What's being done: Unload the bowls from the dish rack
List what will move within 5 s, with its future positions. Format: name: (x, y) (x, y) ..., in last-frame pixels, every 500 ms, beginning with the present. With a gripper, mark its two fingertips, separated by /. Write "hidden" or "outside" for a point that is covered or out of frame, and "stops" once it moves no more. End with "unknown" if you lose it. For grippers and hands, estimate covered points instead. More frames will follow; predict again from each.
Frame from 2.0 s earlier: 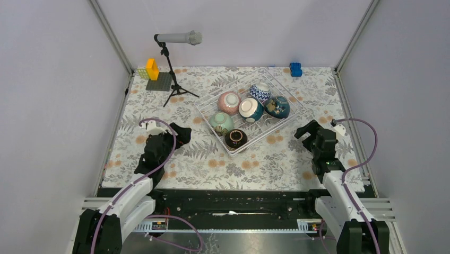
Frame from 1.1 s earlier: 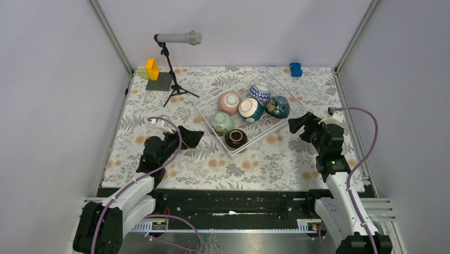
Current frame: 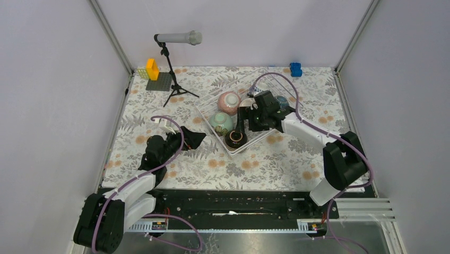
robot's right gripper: (236, 131)/(253, 129) (232, 135)/(248, 133) (235, 130)/(246, 130) (242, 121)/(261, 122) (247, 108)/(266, 112) (247, 106)/(265, 110) (249, 104)/(266, 109) (247, 105)/(263, 110) (249, 104)/(262, 108) (244, 105)/(259, 105) (247, 103)/(263, 101)

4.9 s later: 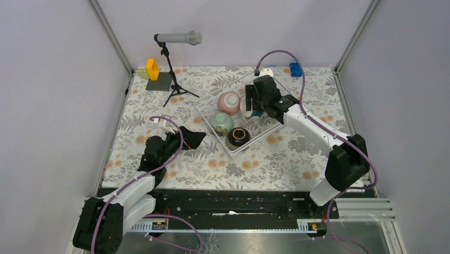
teal bowl with white base: (252, 107) (236, 102) (227, 98) (223, 96) (221, 94) (219, 93) (218, 92) (204, 103) (180, 123) (169, 126) (168, 122)
robot's left gripper: (193, 132)/(205, 132) (199, 124)/(206, 122) (207, 110)/(208, 106) (208, 103)/(206, 100) (211, 98)/(206, 96) (213, 96)/(211, 95) (217, 92)/(216, 91) (216, 97)/(216, 97) (188, 116)/(188, 116) (178, 116)/(178, 115) (176, 116)/(176, 116)
robot's right gripper: (248, 103)/(263, 102) (236, 98)/(250, 99) (233, 92)/(240, 97) (232, 90)/(235, 96) (231, 88)/(232, 95) (230, 86)/(229, 94) (232, 84)/(229, 94) (231, 94)/(236, 103) (246, 100)/(261, 104) (259, 106)/(277, 108) (263, 115)/(281, 117)

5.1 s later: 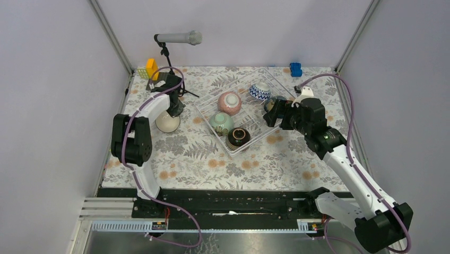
robot's left gripper: (177, 114)/(177, 114) (175, 117)/(183, 111) (183, 122)/(198, 112) (198, 117)/(214, 114) (199, 118)/(216, 119) (201, 126)/(216, 123) (207, 136)/(220, 131) (208, 135)/(216, 131) (206, 133)/(217, 128) (211, 132)/(218, 128) (208, 127)/(209, 127)
robot's right gripper: (264, 116)/(282, 117) (263, 121)/(282, 121) (260, 125)/(278, 124) (245, 120)/(260, 119) (233, 129)/(247, 125) (236, 128)/(245, 125) (238, 129)/(251, 124) (233, 133)/(248, 126) (233, 130)/(245, 125) (237, 126)/(250, 122) (235, 129)/(252, 123)

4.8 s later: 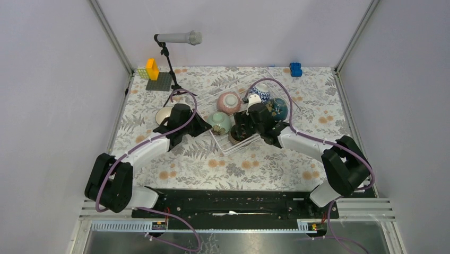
pale green bowl: (219, 123) (215, 127) (215, 127) (215, 127) (215, 127) (215, 127) (216, 126) (217, 125) (219, 124) (228, 118) (231, 111)
robot's left gripper: (210, 127)/(211, 127) (204, 132)/(207, 131) (196, 131)/(204, 128) (188, 137)/(193, 135) (194, 141)/(199, 137) (199, 139)/(204, 135) (203, 139)/(208, 134) (205, 137)/(210, 133) (201, 139)/(207, 134) (194, 135)/(201, 131) (197, 129)/(207, 122)
robot's right gripper: (236, 128)/(253, 122) (232, 128)/(249, 122) (225, 120)/(242, 117) (215, 121)/(232, 121) (212, 121)/(228, 123) (214, 120)/(227, 123) (212, 119)/(226, 122) (216, 119)/(229, 123) (218, 119)/(230, 123) (225, 113)/(239, 114) (231, 106)/(245, 108)

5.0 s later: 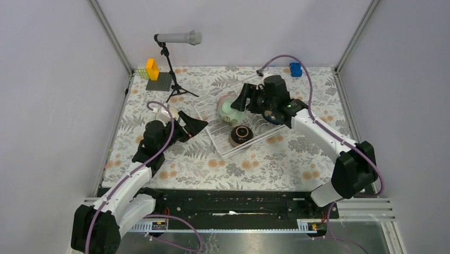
pale green bowl: (231, 111) (227, 110) (225, 110) (222, 110) (219, 114) (212, 117) (181, 139) (171, 149) (164, 147) (166, 149) (173, 149)
robot's left gripper: (197, 128)/(207, 122) (207, 119)/(211, 114) (212, 115)/(212, 111) (215, 114)/(213, 111) (216, 111)/(216, 111) (214, 115)/(214, 115) (188, 130)/(188, 130) (178, 140)/(179, 140) (171, 138)/(172, 138) (169, 137)/(175, 133) (172, 130)/(178, 125)
robot's right gripper: (232, 105)/(245, 107) (234, 103)/(241, 108) (233, 103)/(237, 107) (232, 103)/(236, 107) (231, 103)/(234, 108) (231, 106)/(238, 111) (236, 110)/(247, 113) (239, 113)/(252, 116) (241, 115)/(256, 118) (242, 117)/(257, 119) (237, 125)/(254, 122)

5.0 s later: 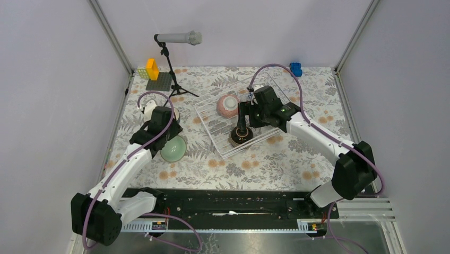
pale green bowl: (173, 149) (176, 145) (176, 145) (177, 142) (175, 136) stops
black bowl: (241, 135) (241, 135) (241, 135) (241, 135) (241, 135) (241, 135) (241, 135) (235, 136) (229, 137) stops
robot's left gripper: (172, 131)/(178, 126) (172, 140)/(183, 132) (167, 143)/(177, 135) (169, 140)/(178, 132) (169, 131)/(178, 123) (176, 129)/(186, 122) (192, 129)/(200, 124) (196, 129)/(203, 124) (199, 131)/(207, 126) (201, 134)/(211, 128) (202, 137)/(212, 131)
robot's right gripper: (238, 125)/(255, 122) (239, 126)/(256, 122) (239, 126)/(257, 122) (239, 126)/(257, 122) (239, 126)/(256, 122) (240, 128)/(256, 124) (243, 133)/(254, 130) (223, 128)/(233, 125) (226, 131)/(244, 126) (231, 130)/(247, 130) (224, 131)/(239, 133)

